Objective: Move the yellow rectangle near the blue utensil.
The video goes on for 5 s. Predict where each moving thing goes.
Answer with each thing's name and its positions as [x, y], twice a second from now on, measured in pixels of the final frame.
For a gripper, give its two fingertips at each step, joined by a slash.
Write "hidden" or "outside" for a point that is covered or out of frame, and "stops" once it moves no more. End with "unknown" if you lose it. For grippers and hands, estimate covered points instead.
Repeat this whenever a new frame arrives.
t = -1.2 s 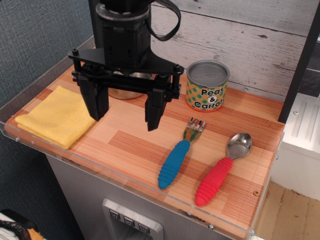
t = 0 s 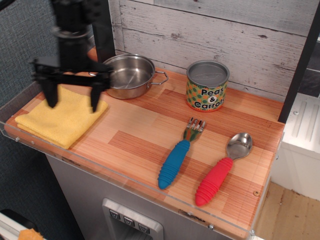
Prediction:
folded yellow cloth: [62, 116] [62, 116] [62, 117] [73, 120] [88, 124] [103, 128] [117, 134] [124, 136] [129, 137] [133, 138] [137, 139]
black robot gripper: [53, 107]/[94, 112] [46, 110]/[63, 112] [50, 115]/[56, 116] [61, 119]/[67, 120] [76, 122]/[83, 123] [91, 126]/[98, 127] [105, 130]/[111, 131] [112, 133]/[119, 134] [117, 134]/[123, 136] [108, 131]/[126, 132] [99, 128]/[128, 128]

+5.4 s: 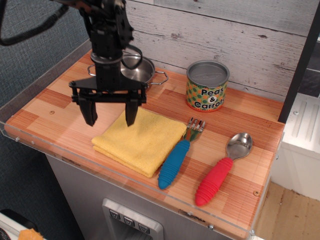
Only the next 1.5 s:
black robot gripper: [92, 125]/[130, 125] [86, 107]/[126, 108] [73, 98]/[114, 106] [35, 94]/[79, 102]

